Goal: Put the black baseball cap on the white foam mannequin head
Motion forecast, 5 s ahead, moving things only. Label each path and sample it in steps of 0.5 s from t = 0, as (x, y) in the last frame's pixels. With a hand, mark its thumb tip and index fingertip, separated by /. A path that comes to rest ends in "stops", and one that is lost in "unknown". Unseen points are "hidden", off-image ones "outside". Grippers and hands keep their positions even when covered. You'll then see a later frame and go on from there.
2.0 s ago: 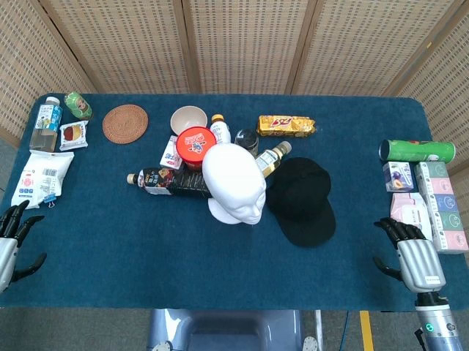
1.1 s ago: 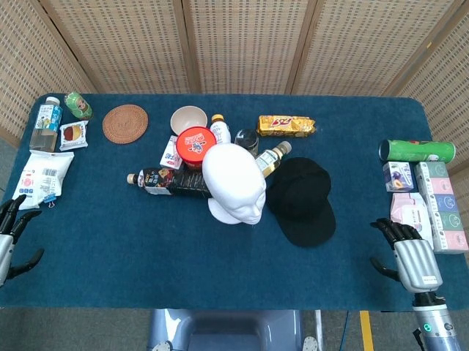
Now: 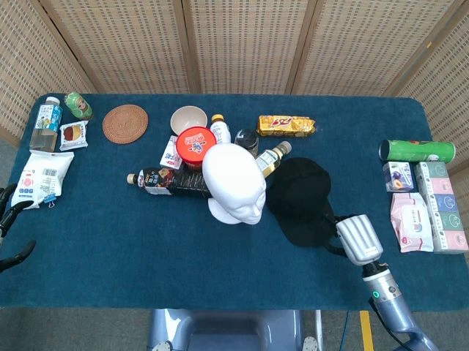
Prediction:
black baseball cap: (302, 200) (302, 200) (302, 200) (302, 200) (301, 197) (298, 185) (296, 174) (296, 165) (299, 160) (303, 147) (314, 121)
left robot hand: (34, 241)/(33, 203) (33, 241)/(32, 202) (30, 244)/(29, 205) (27, 245)/(24, 206) (24, 247)/(22, 207) (24, 248)/(23, 208) (22, 249)/(20, 209) (18, 250)/(14, 210) (19, 249)/(15, 210) (22, 249)/(18, 210) (23, 249)/(20, 210)
right robot hand: (323, 243)/(322, 216) (318, 245)/(317, 219) (316, 244)/(313, 222) (313, 242)/(310, 221) (312, 238)/(309, 217) (315, 221)/(313, 199) (316, 204)/(316, 182) (314, 192)/(313, 173) (320, 190)/(318, 171) (325, 184)/(324, 166) (336, 175)/(338, 155)

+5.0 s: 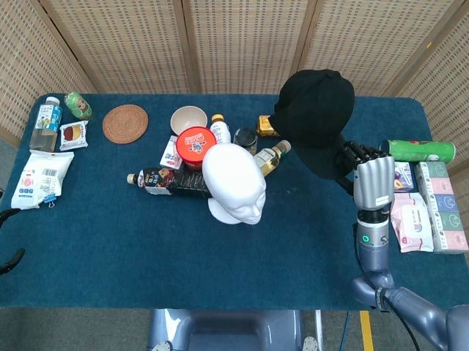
black baseball cap: (314, 121) (278, 128) (238, 154) (230, 164) (231, 164) (234, 167) (234, 173) (235, 177) (238, 179) (241, 181) (242, 182)
right robot hand: (336, 175)/(338, 155) (309, 186)/(308, 161) (277, 199)/(270, 175) (264, 206)/(255, 186) (261, 209)/(253, 188) (267, 210)/(258, 189) (265, 214)/(256, 194) (265, 217)/(256, 197) (268, 217)/(256, 192) (272, 215)/(251, 180) (278, 215)/(257, 175)

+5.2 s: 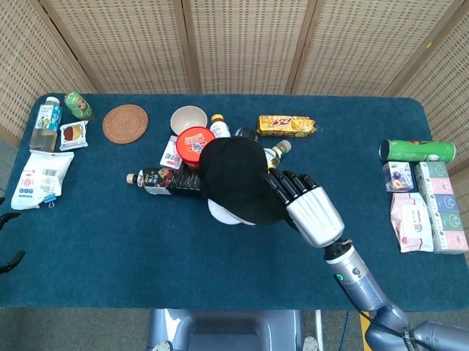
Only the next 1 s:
right robot hand: (281, 215)/(262, 175) (303, 219)/(287, 181) (349, 217)/(343, 195)

